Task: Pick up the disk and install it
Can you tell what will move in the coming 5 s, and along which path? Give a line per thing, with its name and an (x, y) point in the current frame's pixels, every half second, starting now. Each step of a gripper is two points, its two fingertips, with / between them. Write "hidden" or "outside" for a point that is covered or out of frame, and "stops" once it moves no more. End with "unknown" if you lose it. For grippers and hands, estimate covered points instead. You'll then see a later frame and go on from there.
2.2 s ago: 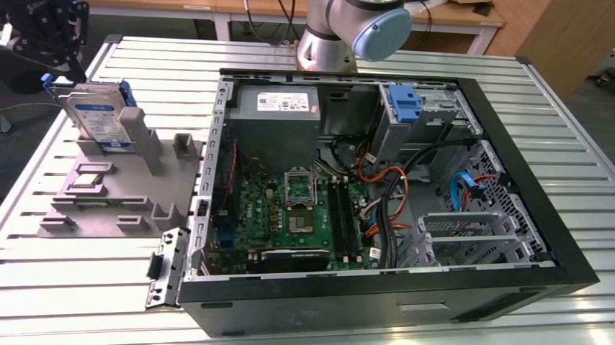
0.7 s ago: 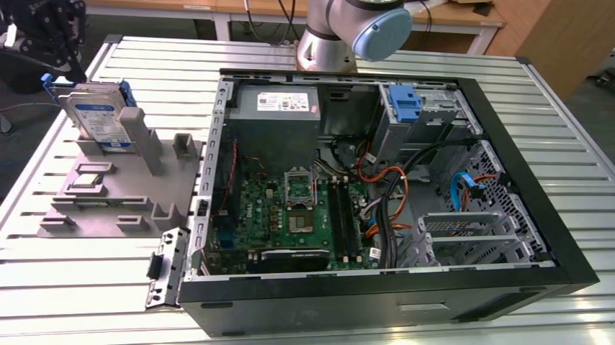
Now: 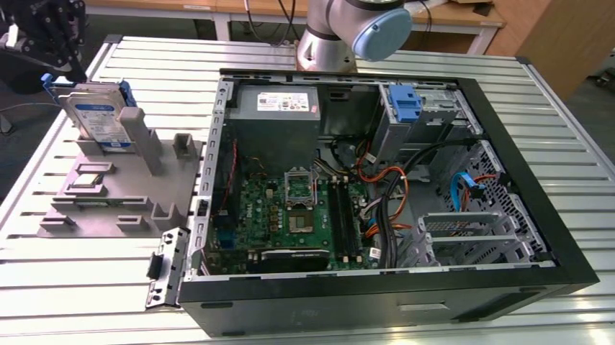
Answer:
black two-finger gripper: (80, 82)/(85, 79) (80, 82)/(85, 79) (81, 82)/(86, 79) (81, 82)/(86, 79) (82, 82)/(86, 79) (82, 82)/(86, 79) (79, 85)/(88, 76) (75, 88)/(92, 71) (71, 92)/(94, 66) (72, 94)/(95, 69) (74, 97)/(96, 71)

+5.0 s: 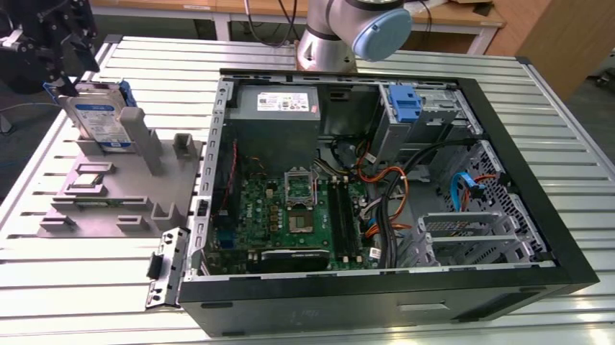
black two-finger gripper: (74, 97)/(96, 71) (75, 97)/(96, 72) (75, 99)/(96, 73) (76, 101)/(96, 76) (78, 103)/(97, 78) (79, 103)/(97, 79) (80, 104)/(97, 80) stops

